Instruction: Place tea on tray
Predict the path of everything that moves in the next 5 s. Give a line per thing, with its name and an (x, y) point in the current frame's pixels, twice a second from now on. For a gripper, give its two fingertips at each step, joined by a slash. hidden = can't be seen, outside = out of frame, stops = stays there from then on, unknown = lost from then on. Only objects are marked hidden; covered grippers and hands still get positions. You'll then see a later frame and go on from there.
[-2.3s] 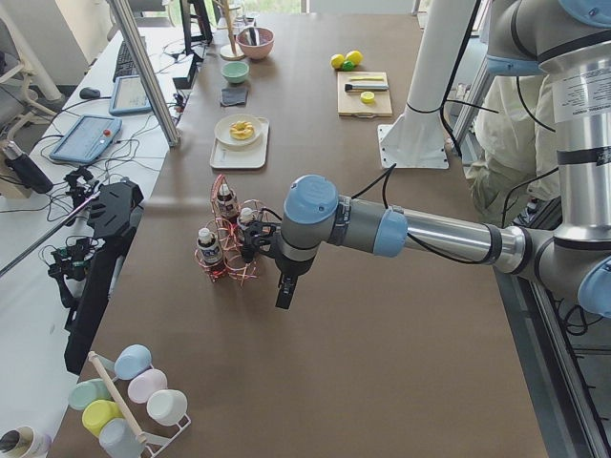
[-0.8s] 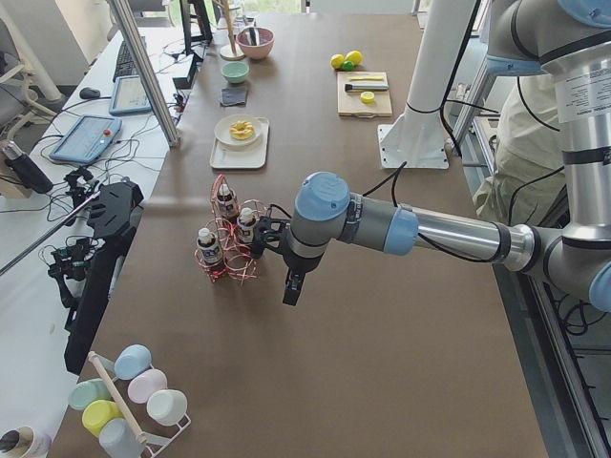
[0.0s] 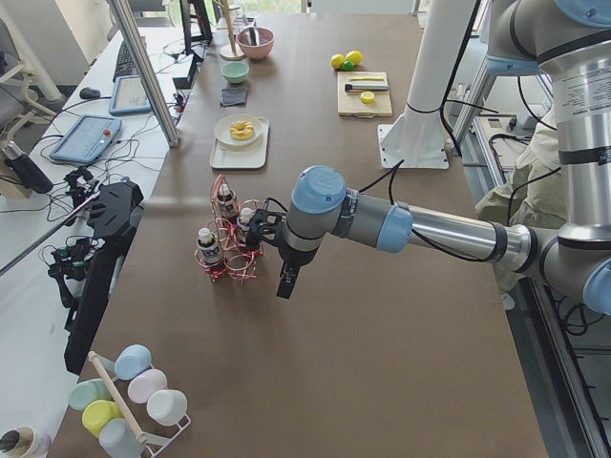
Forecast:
robot's left gripper: (282, 294)/(291, 261) (280, 287)/(289, 255) (278, 283)/(286, 252) (276, 279)/(284, 248) (264, 263)/(271, 232) (237, 221)/(245, 193) (236, 206)/(243, 183) (235, 214)/(243, 192) (240, 223)/(248, 201) (242, 224)/(249, 204) (243, 221)/(247, 208)

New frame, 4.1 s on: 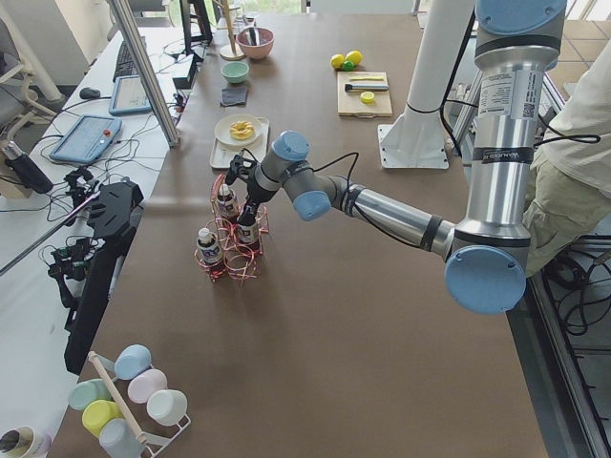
tea bottle with white cap: (248, 231) (248, 226) (248, 221) (248, 215) (251, 190) (261, 164) (278, 137) (293, 127) (304, 128) stops
tea bottle with white cap: (211, 252) (214, 252) (216, 251) (219, 251) stops
robot's left gripper: (241, 224)/(249, 202) (242, 224)/(249, 205) (244, 218)/(246, 210) (241, 207)/(244, 198) (237, 184)/(241, 174) (252, 153)/(255, 144) (272, 114)/(273, 108) (290, 107)/(291, 101) (301, 111)/(302, 105) (304, 112)/(304, 107) (303, 110)/(305, 96)

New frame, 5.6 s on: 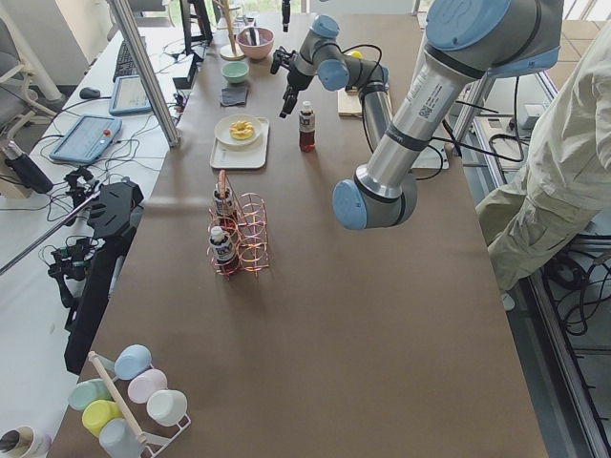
tea bottle with white cap: (306, 129) hidden hidden hidden hidden hidden hidden hidden hidden hidden (241, 135)
robot's left gripper: (285, 116)/(288, 100) (259, 139)/(266, 120) (243, 171)/(253, 151) (246, 179)/(256, 157) (249, 180)/(259, 158) (252, 186)/(262, 164) (252, 189)/(263, 166) (257, 194)/(267, 170) (266, 238)/(275, 212) (273, 282)/(282, 253) (280, 289)/(287, 259)
robot's right gripper: (284, 30)/(283, 24) (294, 69)/(295, 61) (305, 93)/(306, 84) (310, 106)/(310, 97) (308, 113)/(308, 104) (306, 113)/(306, 105) (304, 112)/(304, 107) (297, 107)/(297, 102) (274, 104)/(275, 99) (244, 110)/(245, 105) (233, 119)/(235, 114)

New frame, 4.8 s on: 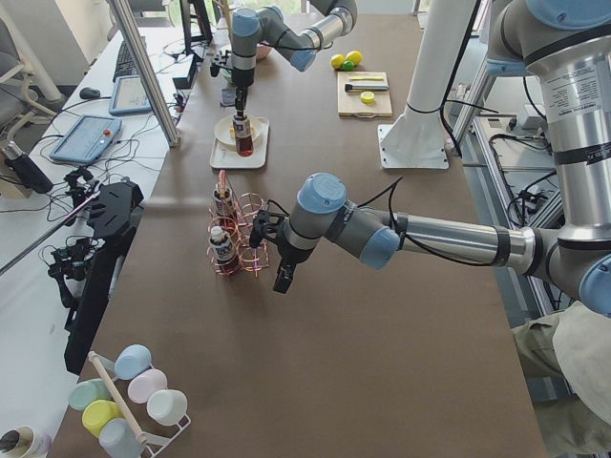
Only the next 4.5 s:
robot's left gripper: (278, 289)/(285, 259) (280, 289)/(288, 259) (280, 288)/(287, 259) (278, 289)/(286, 259) (277, 295)/(285, 265) (276, 301)/(285, 270) (283, 313)/(292, 278) (283, 318)/(291, 283) (277, 329)/(285, 295) (277, 330)/(284, 296)
robot's right gripper: (236, 116)/(237, 111) (232, 121)/(234, 116) (229, 122)/(231, 116) (226, 119)/(230, 107) (226, 85)/(229, 74) (246, 45)/(244, 36) (276, 18)/(274, 10) (299, 12)/(298, 5) stops

